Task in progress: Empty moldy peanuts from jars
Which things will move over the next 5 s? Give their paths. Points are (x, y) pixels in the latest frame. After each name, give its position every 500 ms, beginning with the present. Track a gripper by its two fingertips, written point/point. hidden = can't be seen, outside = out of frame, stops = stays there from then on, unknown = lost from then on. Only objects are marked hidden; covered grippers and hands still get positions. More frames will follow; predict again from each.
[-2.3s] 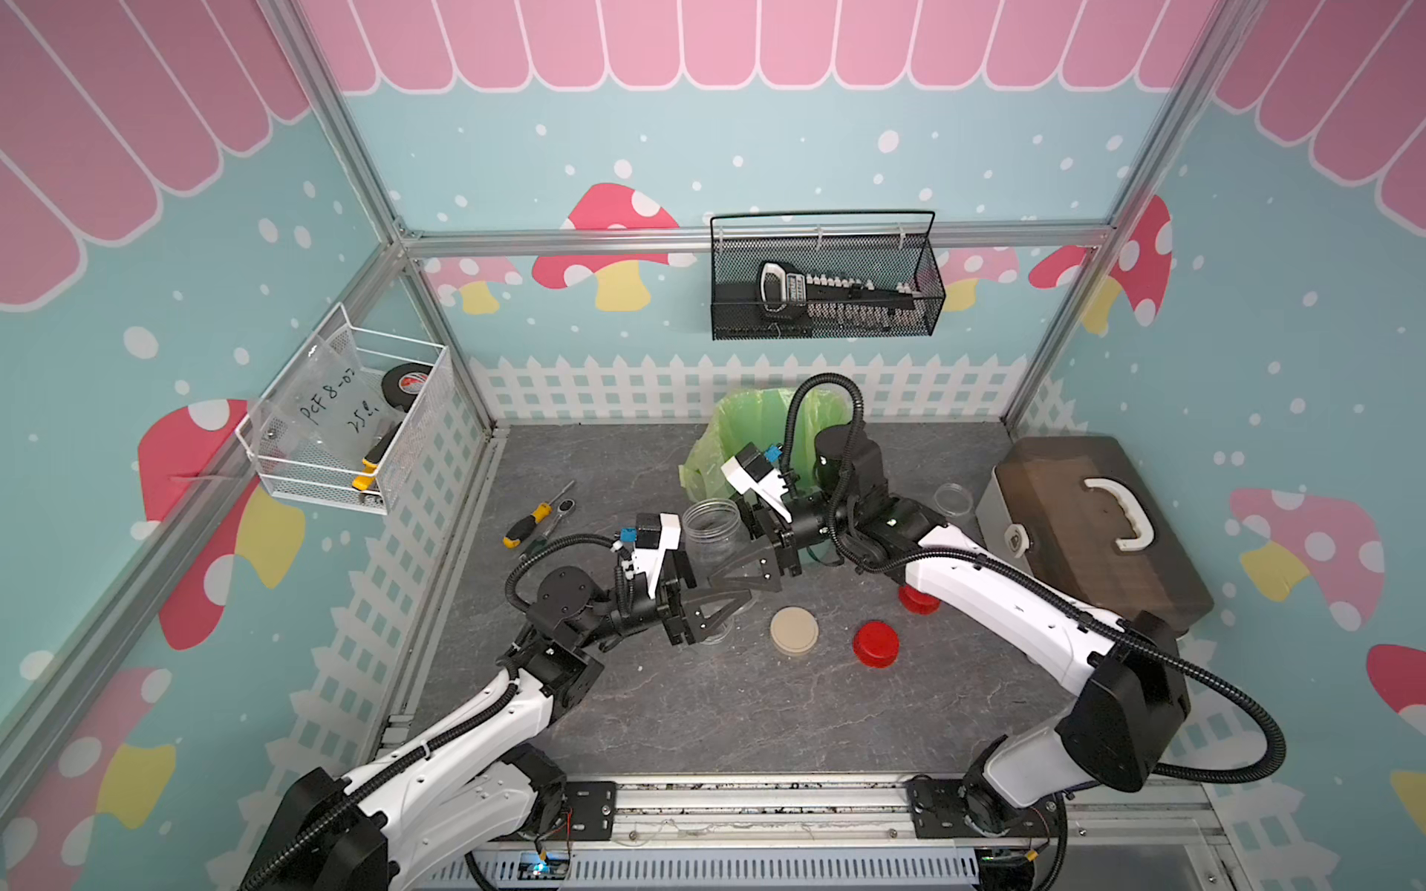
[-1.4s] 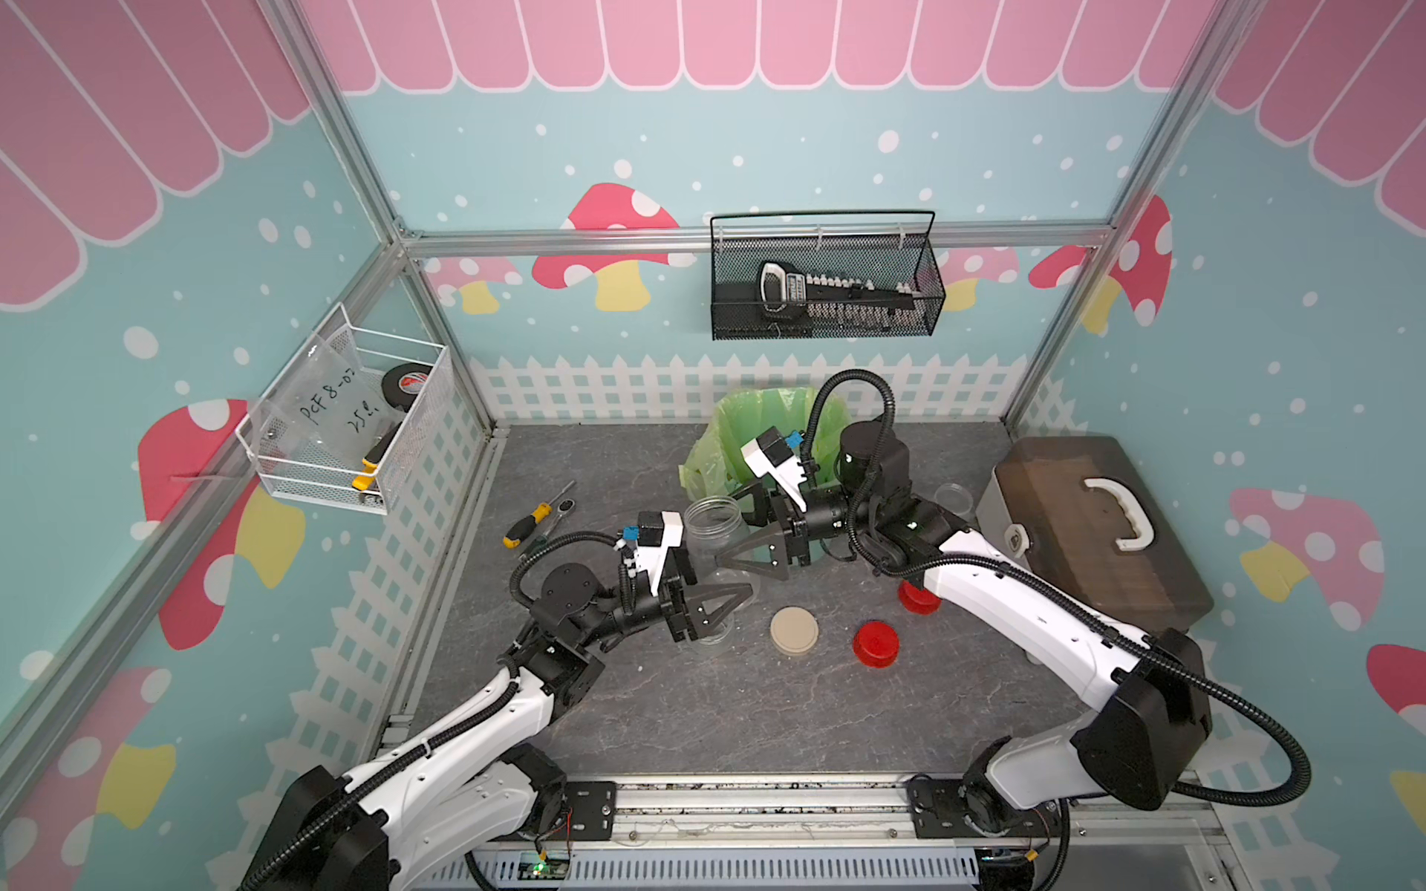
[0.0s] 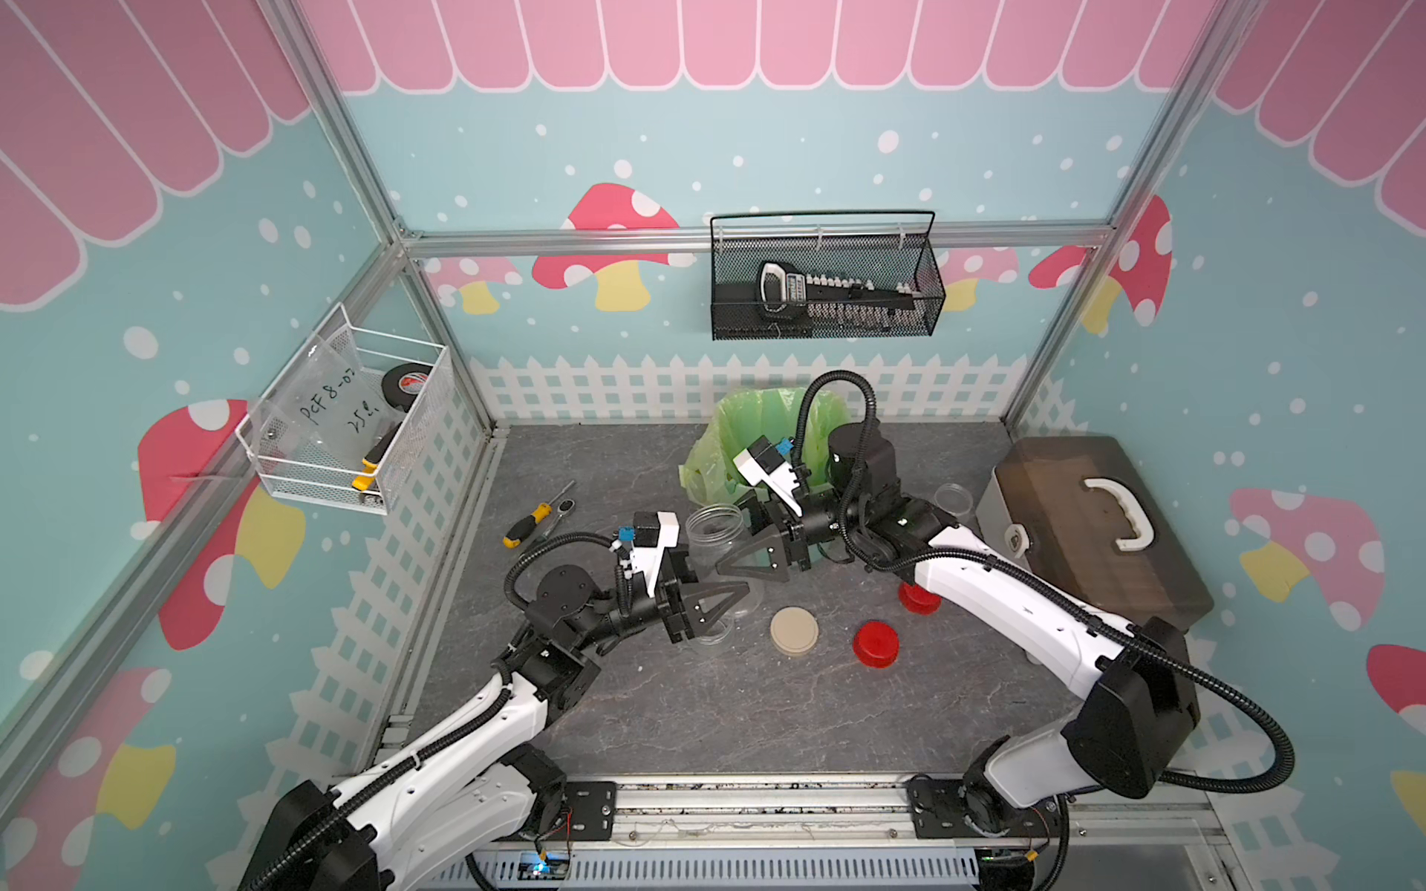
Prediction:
clear plastic jar: (715, 541) (700, 526) (657, 526) (649, 540) (639, 556) (647, 562) (639, 555) (638, 558) (637, 561) (632, 556) (627, 536)
robot's left gripper: (732, 554)/(744, 584) (709, 532)/(733, 555) (648, 531)/(684, 541) (638, 553)/(674, 562) (628, 571)/(664, 579) (641, 570)/(676, 579) (635, 564)/(670, 573) (638, 566)/(673, 576) (634, 568)/(669, 579) (627, 571)/(681, 590) (577, 577)/(635, 588)
robot's right gripper: (717, 567)/(706, 536) (757, 554)/(762, 499) (800, 525)/(831, 471) (774, 539)/(789, 486) (706, 573)/(709, 524) (676, 574)/(686, 531) (647, 576)/(657, 540) (632, 577)/(642, 536) (625, 584)/(632, 551) (622, 582)/(631, 551) (618, 548)/(634, 520)

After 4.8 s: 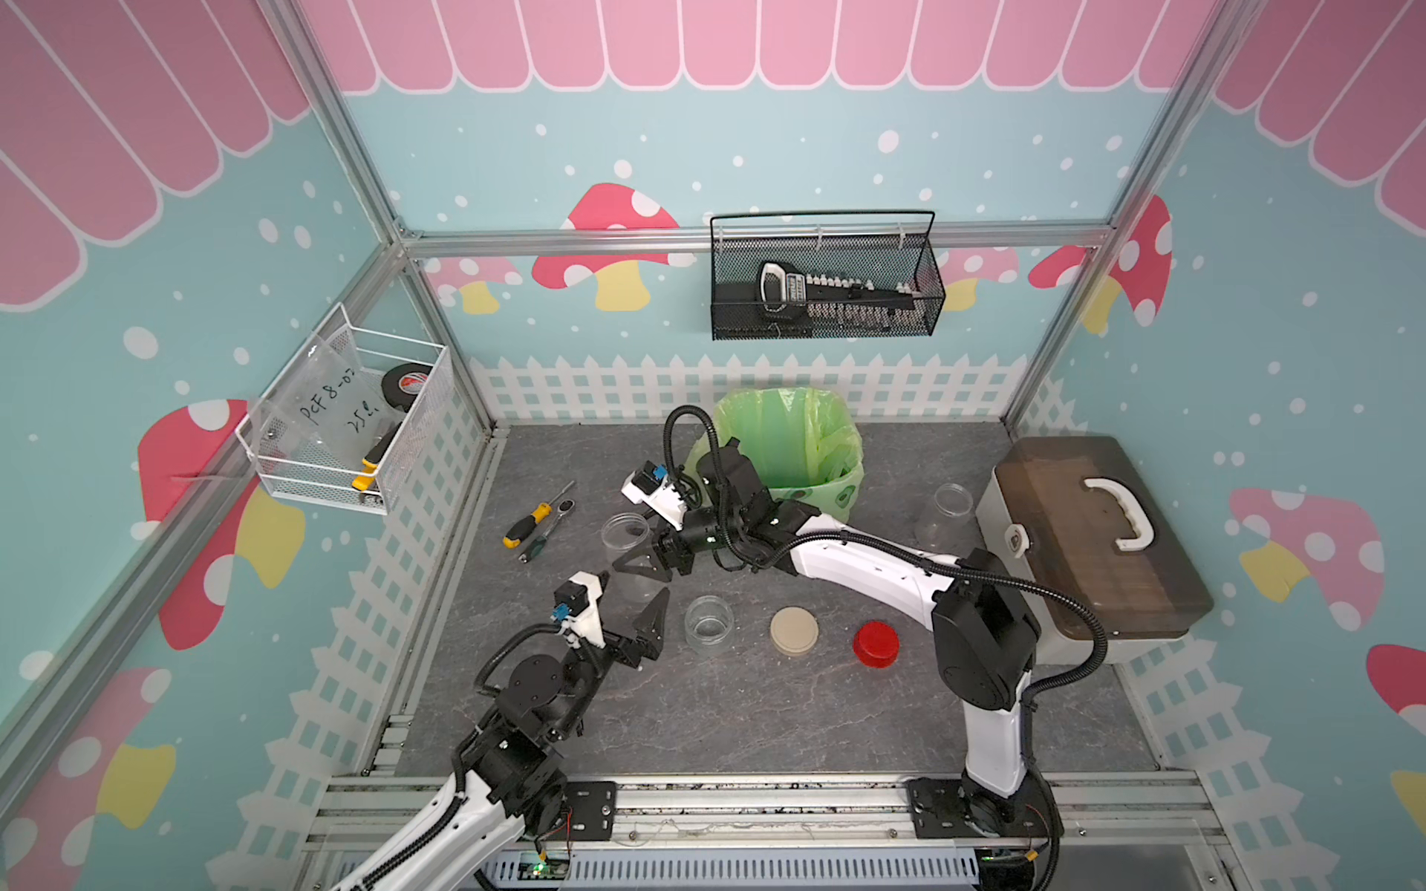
robot's left gripper: (608, 574)/(664, 592) (553, 573)/(616, 568) (466, 536)/(524, 499) (478, 539)/(533, 507) (492, 535)/(547, 508) (494, 534)/(549, 509) (494, 534)/(551, 509) (497, 534)/(555, 511) (500, 533)/(561, 514) (500, 544)/(559, 524) (519, 546)/(574, 532)
robot's right gripper: (616, 562)/(628, 532) (609, 535)/(629, 508) (604, 530)/(628, 506) (606, 543)/(632, 522) (607, 543)/(637, 520) (608, 554)/(646, 525) (606, 537)/(644, 505) (614, 541)/(648, 496) (701, 521)/(742, 474) (911, 508)/(971, 509) (934, 530)/(993, 535)

